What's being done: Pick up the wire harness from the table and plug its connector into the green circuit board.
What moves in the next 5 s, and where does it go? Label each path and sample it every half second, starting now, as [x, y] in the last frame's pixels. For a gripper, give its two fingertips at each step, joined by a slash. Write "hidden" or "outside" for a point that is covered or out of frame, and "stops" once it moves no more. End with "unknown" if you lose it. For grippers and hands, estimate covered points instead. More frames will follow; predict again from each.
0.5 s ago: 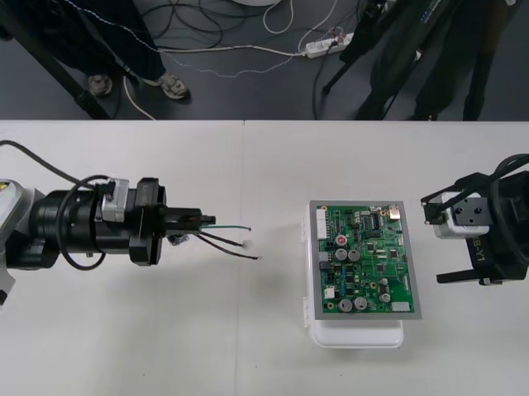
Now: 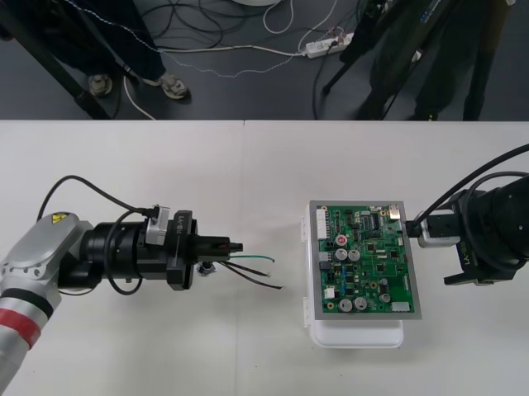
wire harness: [233, 264] [254, 272] [274, 280] [279, 277] [283, 275] stops
robot's left gripper: [225, 256]/[226, 250] [250, 255]/[251, 249] [271, 275]/[271, 268] [281, 263]/[282, 257] [290, 267]/[290, 261] [300, 267]/[301, 261] [301, 270]/[301, 264] [301, 273]/[301, 266] stops
robot's right gripper: [446, 273]/[433, 217] [439, 264]/[430, 209] [435, 271]/[424, 218] [430, 275]/[417, 224] [419, 274]/[408, 222] [415, 273]/[406, 222] stops

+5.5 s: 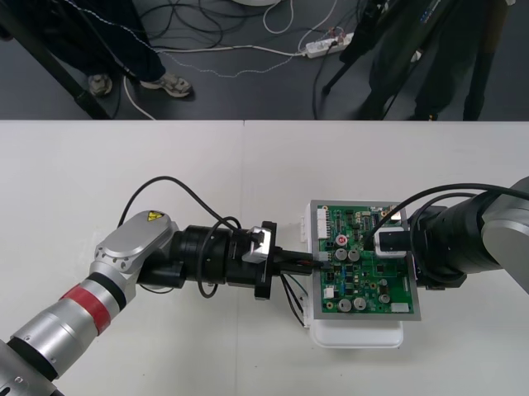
robot's left gripper: [306, 273]/[307, 267] [308, 273]/[308, 267] [308, 273]/[308, 267] [305, 283]/[307, 254] [267, 261]/[269, 233] [213, 215]/[215, 186] [173, 182]/[179, 148] [166, 160]/[171, 122] stops
robot's right gripper: [412, 276]/[406, 225] [412, 276]/[406, 225] [412, 276]/[406, 225] [414, 283]/[407, 232] [439, 283]/[424, 230] [450, 255]/[437, 194] [446, 259]/[424, 187] [432, 262]/[409, 190] [433, 267]/[408, 187] [424, 266]/[402, 183] [424, 266]/[401, 182]

